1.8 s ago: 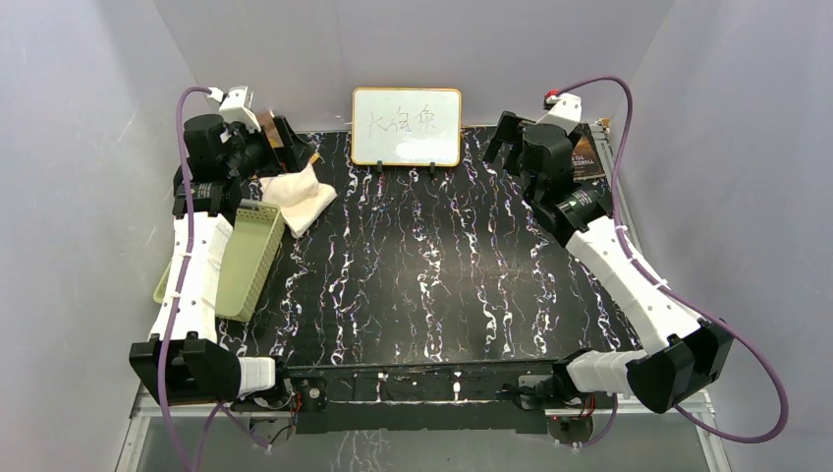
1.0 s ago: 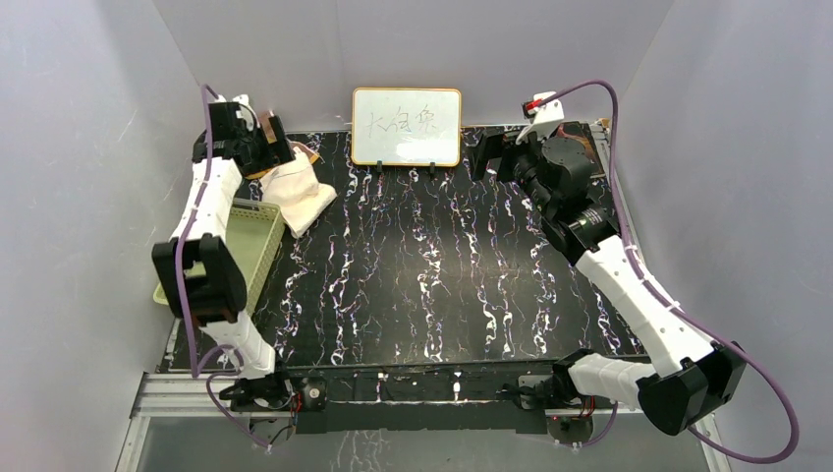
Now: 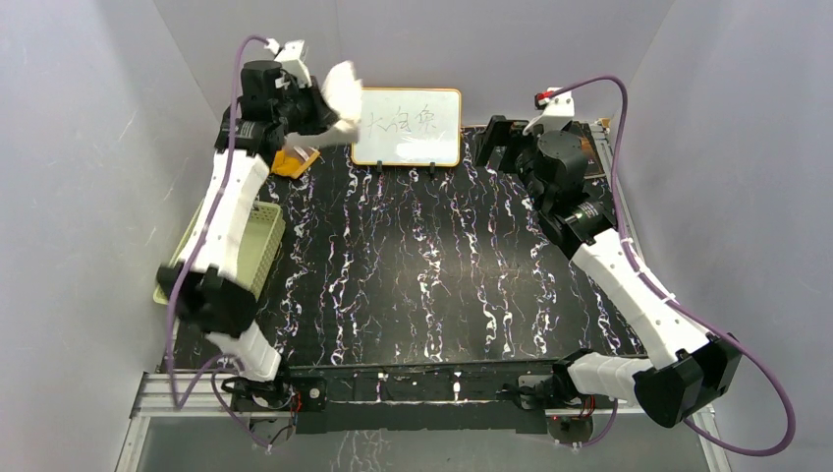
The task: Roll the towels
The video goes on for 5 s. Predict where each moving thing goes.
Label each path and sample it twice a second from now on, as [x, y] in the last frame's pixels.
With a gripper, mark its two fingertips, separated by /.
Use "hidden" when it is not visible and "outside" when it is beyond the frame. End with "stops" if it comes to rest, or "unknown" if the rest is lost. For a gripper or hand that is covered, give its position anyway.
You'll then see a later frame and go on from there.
white towel: [332, 111] [367, 189] [364, 233] [363, 243] [361, 243] [411, 166] [471, 190] [497, 216] [496, 216] [499, 217] [464, 203]
robot's left gripper: [333, 117]/[335, 117] [355, 157]/[370, 157] [345, 207]/[372, 204] [327, 233]/[357, 230] [318, 239]/[348, 235] [291, 213]/[321, 205] [292, 206]/[322, 197] [313, 218]/[341, 210] [368, 215]/[396, 213] [440, 197]/[467, 205] [461, 209]/[462, 210]
robot's right gripper: [476, 134]/[521, 135] [473, 128]/[516, 127] [429, 173]/[468, 167] [401, 238]/[423, 231] [402, 239]/[405, 239] [386, 133]/[387, 132] [507, 137]/[509, 137] [534, 194]/[557, 215] [523, 203]/[545, 220] [532, 214]/[534, 215] [531, 208]/[533, 209]

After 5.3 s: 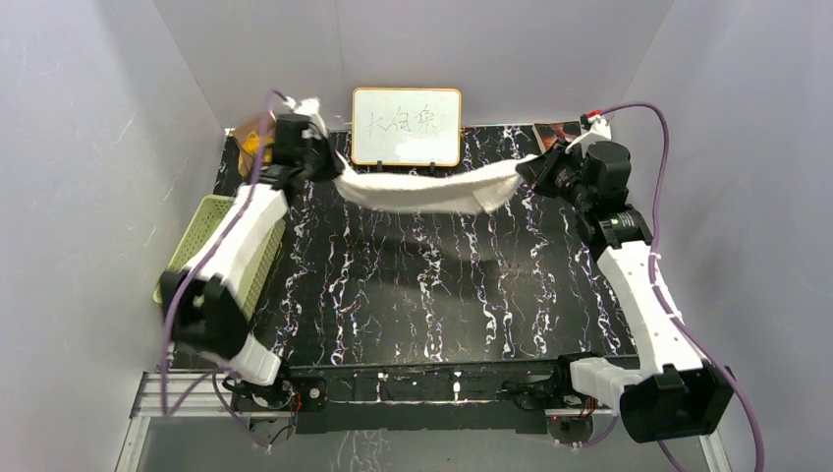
white towel: [432, 189] [422, 199] [433, 235] [432, 235] [433, 235] [434, 234] [434, 233] [431, 232] [395, 209] [338, 224] [279, 262]
robot's left gripper: [345, 168]/[347, 167] [316, 252]/[352, 247] [328, 229]/[360, 231] [369, 192]/[394, 205] [376, 210]/[398, 224] [376, 217]/[377, 218] [371, 211]/[396, 221] [380, 223]/[382, 224] [322, 173]/[324, 173] [239, 177]/[242, 176] [257, 215]/[260, 214]
robot's right gripper: [519, 167]/[521, 167] [507, 244]/[529, 258] [505, 214]/[531, 223] [501, 195]/[520, 199] [511, 198]/[515, 198] [510, 200]/[511, 200] [508, 186]/[509, 186] [507, 186]/[508, 186] [508, 172]/[509, 173] [533, 133]/[535, 133] [391, 217]/[409, 211]

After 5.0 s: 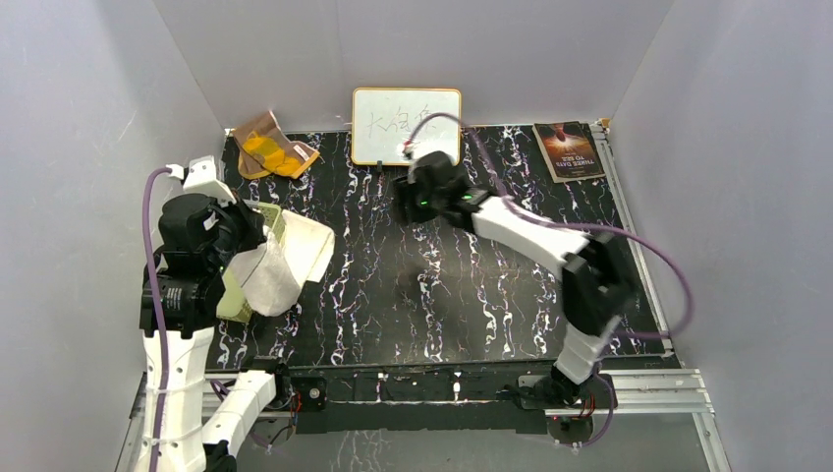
white towel: [279, 262] [280, 263] [291, 259] [352, 236] [397, 252] [406, 258] [415, 264] stops
robot's left gripper: [257, 215]/[260, 214] [254, 221]/[257, 220] [253, 221]/[256, 220] [271, 172]/[273, 172] [277, 244]/[315, 238] [286, 250]/[320, 245] [294, 258]/[318, 254] [297, 261]/[317, 257] [295, 266]/[317, 262] [294, 259]/[306, 256] [287, 256]/[309, 249]
robot's right gripper: [393, 216]/[411, 210] [321, 230]/[336, 219] [327, 244]/[328, 243] [449, 129]/[451, 129] [492, 236]/[523, 234] [466, 239]/[489, 235] [435, 249]/[455, 239] [443, 262]/[460, 252] [445, 264]/[458, 257] stops

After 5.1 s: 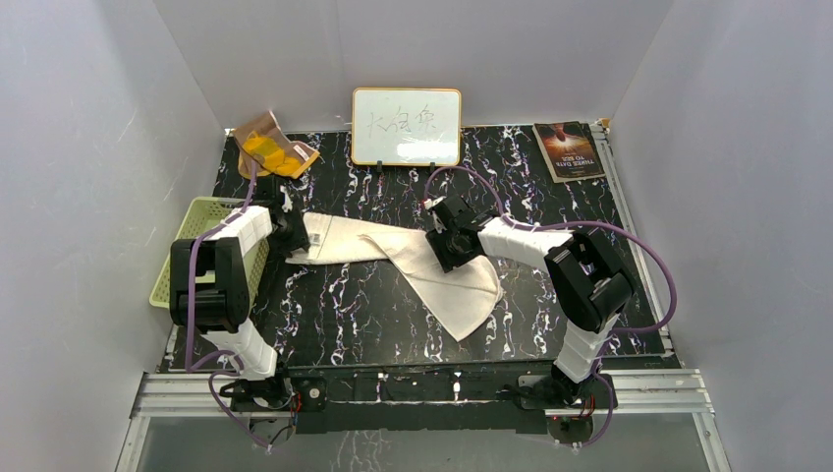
white towel: [414, 263] [413, 263] [413, 262] [413, 262] [412, 262] [412, 252] [417, 211] [417, 205] [413, 247] [409, 288] [409, 278]
robot's left gripper: [290, 255]/[305, 250] [295, 251]/[297, 250] [293, 229]/[295, 229] [294, 233]/[296, 232] [293, 234]/[294, 233] [283, 218]/[285, 217] [259, 139]/[261, 138] [233, 210]/[235, 209] [296, 240]/[299, 239] [295, 201]/[307, 197] [317, 248]/[318, 247]
robot's right gripper: [445, 268]/[459, 261] [446, 267]/[461, 259] [470, 237]/[495, 235] [473, 250]/[489, 249] [474, 258]/[483, 256] [483, 236]/[485, 236] [521, 137]/[523, 137] [572, 176]/[574, 176] [517, 218]/[519, 219] [494, 198]/[503, 200] [504, 232]/[505, 232]

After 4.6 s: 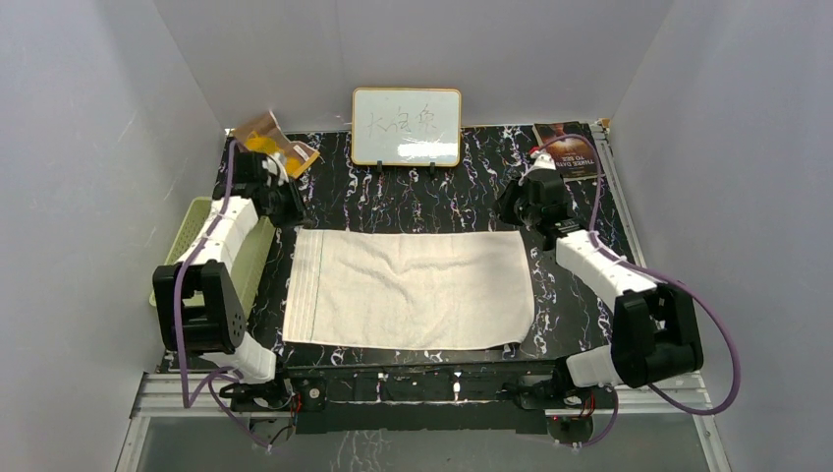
white towel: [409, 288] [409, 276] [409, 265] [409, 259] [409, 253] [409, 253] [409, 253] [409, 253] [410, 252] [414, 242] [423, 214]
robot's left gripper: [306, 221]/[312, 218] [317, 243]/[318, 242] [318, 218]/[319, 217] [297, 203]/[313, 197] [287, 202]/[303, 198] [292, 205]/[309, 204] [306, 202]/[307, 202] [308, 202]/[309, 203] [309, 203]/[311, 203] [309, 200]/[311, 200] [313, 155]/[315, 155]
robot's right gripper: [493, 205]/[495, 205] [506, 234]/[507, 235] [506, 208]/[507, 209] [506, 188]/[517, 193] [508, 182]/[519, 187] [508, 183]/[519, 188] [511, 189]/[527, 195] [512, 200]/[530, 202] [513, 206]/[529, 207] [521, 204]/[522, 204] [535, 178]/[536, 178]

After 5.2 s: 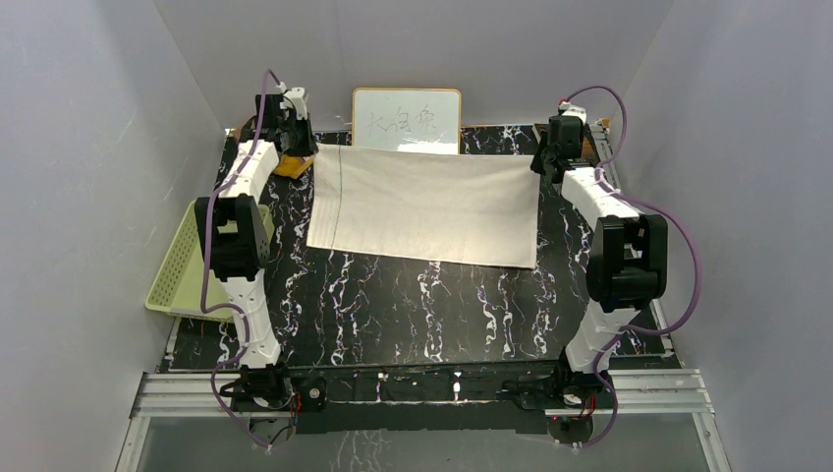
white towel: [426, 205] [426, 225] [426, 232] [425, 234] [424, 236] [423, 238] [422, 240] [422, 241] [422, 241] [439, 243] [440, 243]
robot's left gripper: [316, 149]/[317, 149] [322, 199]/[324, 199] [313, 216]/[315, 216] [310, 225]/[311, 225] [296, 211]/[309, 211] [330, 207]/[333, 207] [332, 231]/[339, 229] [301, 218]/[318, 212] [294, 233]/[309, 225] [301, 242]/[315, 235] [326, 244]/[338, 235]
robot's right gripper: [539, 163]/[541, 163] [543, 197]/[544, 197] [543, 220]/[545, 220] [544, 240]/[545, 241] [543, 242]/[564, 254] [516, 216]/[529, 222] [528, 242]/[535, 247] [540, 223]/[547, 229] [496, 239]/[498, 239] [540, 252]/[541, 253] [539, 250]/[540, 251]

